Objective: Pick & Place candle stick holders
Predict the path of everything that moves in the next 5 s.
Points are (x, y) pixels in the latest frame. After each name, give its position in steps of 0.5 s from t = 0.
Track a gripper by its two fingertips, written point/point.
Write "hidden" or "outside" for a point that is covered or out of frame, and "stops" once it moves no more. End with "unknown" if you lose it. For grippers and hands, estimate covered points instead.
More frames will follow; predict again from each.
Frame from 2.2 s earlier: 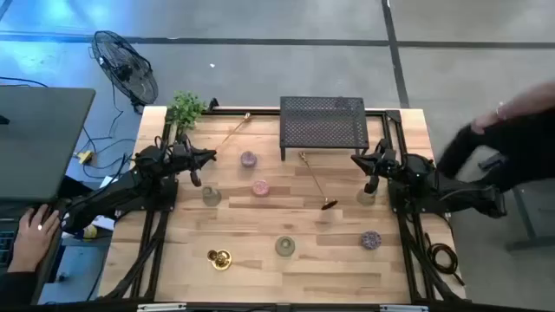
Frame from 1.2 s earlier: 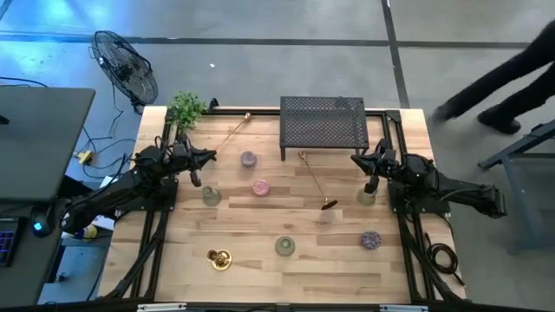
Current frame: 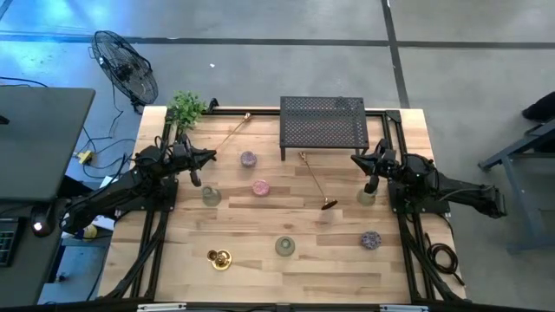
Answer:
robot's right gripper: (351, 157)/(351, 157) (351, 157)/(351, 157) (354, 152)/(354, 152) (361, 147)/(361, 147) (349, 143)/(349, 143) (343, 157)/(343, 157) (360, 170)/(360, 170) (367, 188)/(373, 183) (370, 192)/(383, 180) (368, 198)/(379, 189) (367, 199)/(372, 194)

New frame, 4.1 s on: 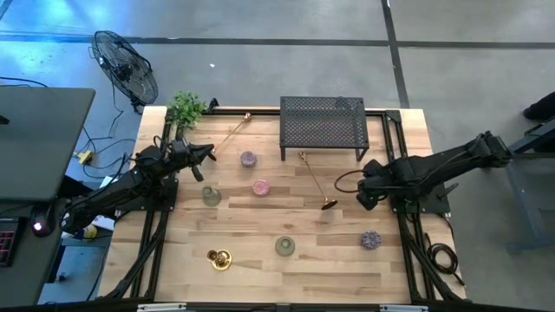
clear glass candle holder: hidden hidden hidden hidden hidden hidden hidden (347, 181) (350, 147) (353, 113) (354, 100)
robot's right gripper: (368, 193)/(381, 181) (367, 200)/(376, 190) (366, 199)/(372, 194) (363, 196)/(369, 191) (360, 192)/(367, 186) (354, 189)/(364, 181) (354, 190)/(359, 185) (344, 180)/(349, 174) (345, 114)/(351, 109) (350, 100)/(357, 96) (351, 95)/(358, 91)

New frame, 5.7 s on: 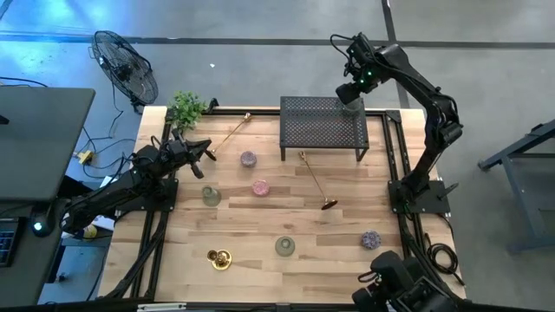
robot's right gripper: (351, 97)/(358, 93) (350, 97)/(358, 94) (351, 100)/(358, 96) (350, 100)/(358, 96) (351, 100)/(359, 96) (351, 100)/(359, 96) (351, 100)/(360, 95) (350, 100)/(360, 95) (354, 97)/(363, 91) (364, 90)/(371, 86) (352, 115)/(352, 115)

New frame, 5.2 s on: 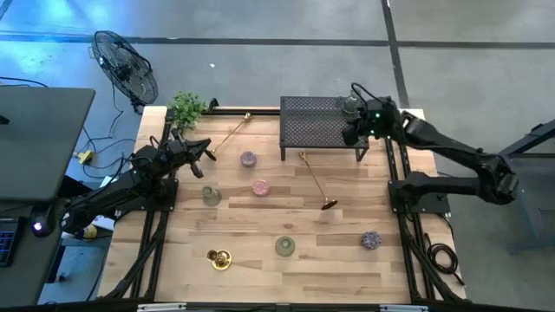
robot's left gripper: (210, 140)/(210, 140) (210, 140)/(210, 140) (210, 140)/(210, 140) (210, 140)/(210, 140) (210, 140)/(210, 140) (210, 140)/(210, 140) (210, 140)/(210, 140) (212, 144)/(212, 144) (226, 148)/(226, 148) (226, 134)/(227, 135) (219, 134)/(225, 140)
robot's right gripper: (346, 122)/(347, 121) (352, 114)/(352, 114) (354, 110)/(354, 110) (352, 109)/(352, 109) (355, 107)/(355, 107) (352, 109)/(352, 109) (348, 110)/(348, 110) (351, 122)/(351, 122) (345, 137)/(345, 137) (341, 152)/(341, 152) (341, 154)/(341, 154)

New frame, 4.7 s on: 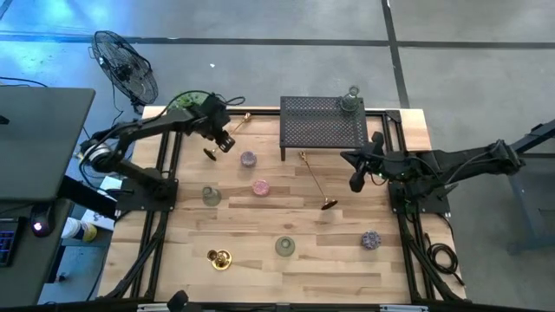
tall gold candlestick holder: (228, 136) (228, 136) (228, 136) (237, 139) (246, 142) (260, 152) (275, 163) (287, 172) (287, 174) (296, 168) (311, 133)
robot's left gripper: (225, 136)/(228, 139) (221, 135)/(227, 141) (218, 144)/(222, 148) (219, 140)/(219, 140) (245, 150)/(246, 150) (268, 170)/(268, 171) (288, 179)/(288, 180) (288, 183)/(288, 183) (288, 184)/(288, 185) (288, 175)/(287, 186) (278, 169)/(279, 180)
robot's right gripper: (341, 154)/(341, 154) (341, 154)/(341, 154) (341, 154)/(341, 154) (341, 153)/(341, 153) (338, 158)/(338, 158) (326, 167)/(327, 167) (298, 177)/(300, 165) (285, 172)/(289, 161) (286, 169)/(286, 168) (294, 161)/(295, 161) (322, 113)/(323, 113)

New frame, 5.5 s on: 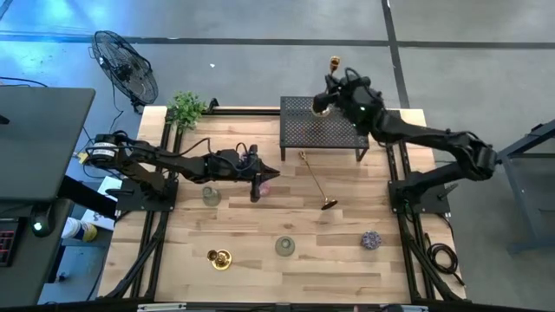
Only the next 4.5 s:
robot's left gripper: (280, 172)/(280, 174) (275, 165)/(275, 165) (275, 165)/(275, 165) (275, 165)/(275, 165) (274, 165)/(274, 165) (274, 167)/(274, 167) (256, 160)/(256, 160) (241, 156)/(244, 161) (246, 153)/(254, 170) (244, 148)/(252, 165)
robot's right gripper: (327, 76)/(328, 76) (330, 70)/(330, 70) (331, 69)/(331, 69) (329, 69)/(331, 69) (328, 69)/(335, 68) (328, 73)/(339, 69) (320, 125)/(320, 125) (320, 156)/(320, 155) stops

